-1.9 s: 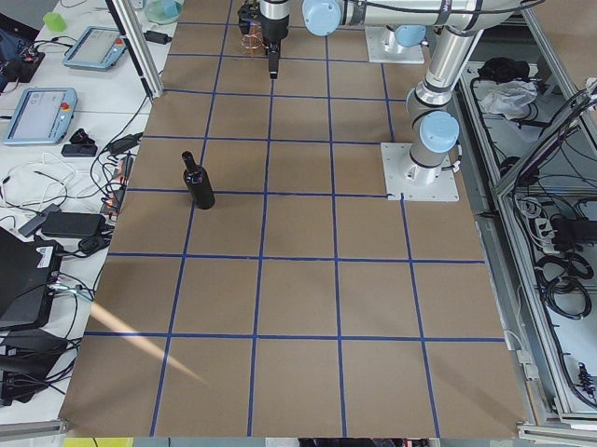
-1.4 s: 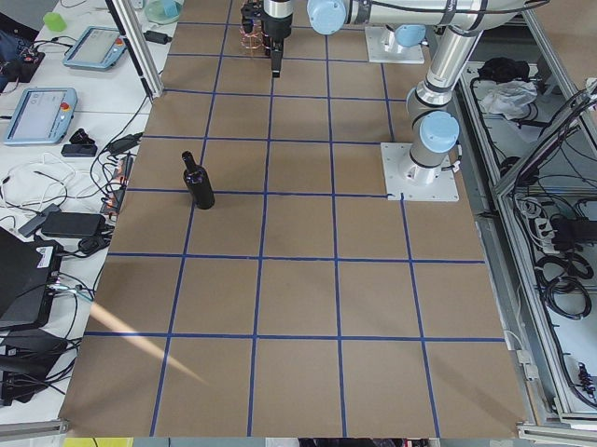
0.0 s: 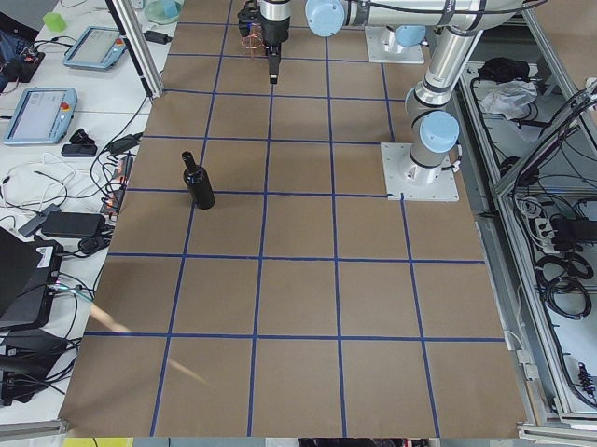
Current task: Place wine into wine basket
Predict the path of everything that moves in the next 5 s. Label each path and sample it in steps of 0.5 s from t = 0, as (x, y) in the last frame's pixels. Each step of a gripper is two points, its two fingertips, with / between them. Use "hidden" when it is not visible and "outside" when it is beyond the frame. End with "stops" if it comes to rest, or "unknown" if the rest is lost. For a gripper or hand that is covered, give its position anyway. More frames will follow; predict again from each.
robot's left gripper: (274, 83)/(275, 65) (265, 95)/(266, 76) (234, 118)/(238, 97) (205, 150)/(212, 127) (193, 168)/(199, 145) (184, 174)/(190, 152) (184, 176)/(189, 155) (188, 176)/(192, 157) (190, 176)/(194, 158) (192, 172)/(193, 164) (192, 167)/(194, 159)

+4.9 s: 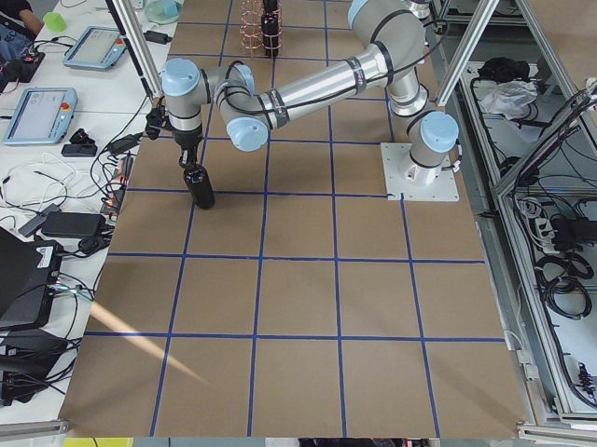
dark wine bottle: (198, 183) (212, 147) (226, 112) (255, 88) (265, 85) (274, 84) (279, 83) stops
robot's left gripper: (192, 170)/(194, 162) (195, 144)/(197, 136) (221, 97)/(222, 90) (251, 72)/(251, 66) (272, 64)/(271, 58) (276, 66)/(275, 61) (270, 59)/(269, 44) (247, 63)/(243, 44) (234, 87)/(230, 67) (234, 92)/(229, 72) (235, 93)/(230, 73)
robot's right gripper: outside outside outside outside outside outside outside outside (289, 2)/outside (283, 34)/(285, 19) (275, 51)/(277, 35)

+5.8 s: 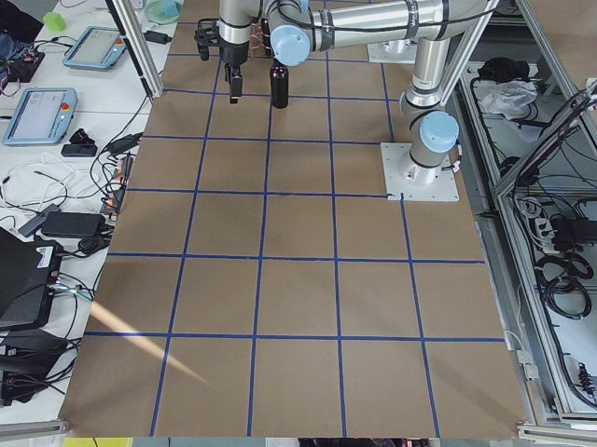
dark wine bottle: (279, 83) (279, 83) (279, 79) (278, 68) hidden hidden hidden hidden hidden hidden hidden
robot's left gripper: (234, 103)/(229, 82) (234, 106)/(228, 85) (238, 108)/(232, 87) (239, 111)/(233, 91) (244, 110)/(238, 90) (247, 109)/(242, 89) (248, 110)/(242, 90) (249, 109)/(244, 89) (254, 105)/(249, 86) stops
robot's right gripper: (274, 59)/(277, 43) (275, 58)/(277, 48) (275, 58)/(277, 52) (274, 43)/(275, 37) outside outside outside outside outside outside outside

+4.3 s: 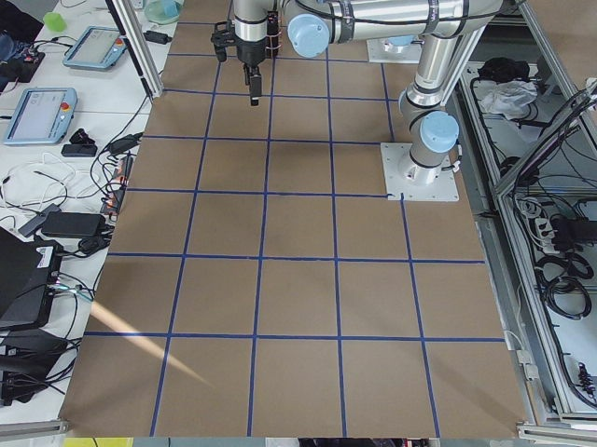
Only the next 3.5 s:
robot's left gripper: (254, 105)/(249, 86) (255, 105)/(249, 86) (256, 100)/(250, 81) (256, 92)/(253, 73) (260, 85)/(260, 66) stops

